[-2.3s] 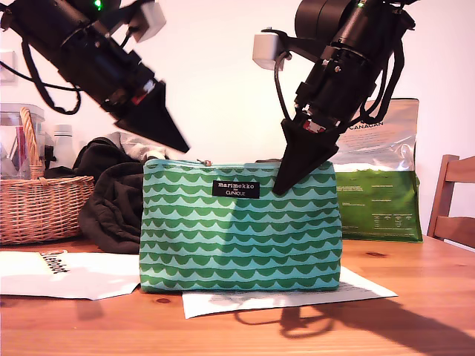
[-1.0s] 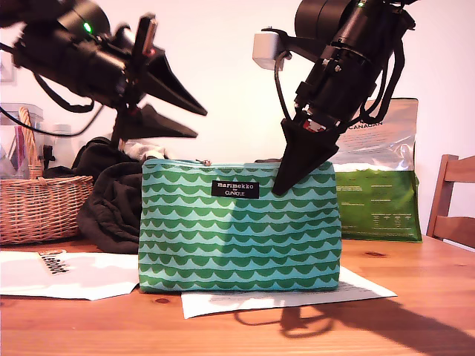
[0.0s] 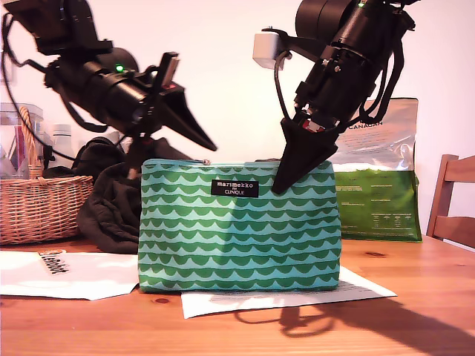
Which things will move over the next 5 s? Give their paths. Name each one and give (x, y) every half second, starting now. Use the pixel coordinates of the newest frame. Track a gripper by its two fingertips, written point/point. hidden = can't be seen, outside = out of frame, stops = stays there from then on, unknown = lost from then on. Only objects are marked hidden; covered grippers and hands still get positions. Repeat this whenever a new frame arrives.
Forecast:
robot's left gripper: (209, 172)/(220, 153) (215, 169)/(217, 166) (216, 168)/(216, 168) (202, 172)/(202, 172) (187, 175)/(187, 174) (176, 175)/(176, 175) (162, 161)/(163, 161) (148, 170)/(149, 169) (143, 174)/(151, 165) (138, 140)/(139, 140) (134, 103)/(134, 103)
robot's right gripper: (275, 194)/(275, 193) (275, 194)/(275, 193) (276, 194)/(276, 194) (277, 195)/(277, 195) (280, 195)/(280, 195) (282, 195)/(282, 195) (282, 195)/(282, 195) (283, 196)/(283, 195) (286, 196)/(286, 195) (283, 195)/(283, 194) (279, 198)/(287, 191)

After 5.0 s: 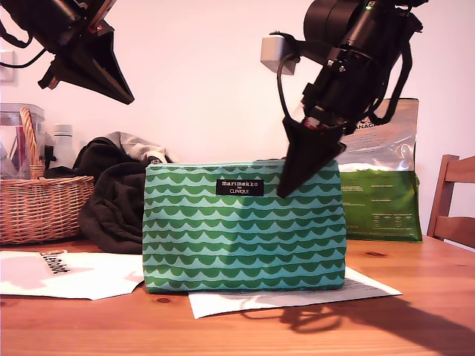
robot's left gripper: (134, 103)/(134, 103) (135, 103)/(135, 103) (137, 73)/(137, 73) (111, 22)/(112, 22) (72, 53)/(72, 53) (18, 16)/(18, 16) outside outside outside outside outside
robot's right gripper: (279, 198)/(287, 191) (281, 138)/(292, 137) (264, 75)/(271, 77) (276, 36)/(277, 36) (360, 34)/(360, 34) outside outside outside stops

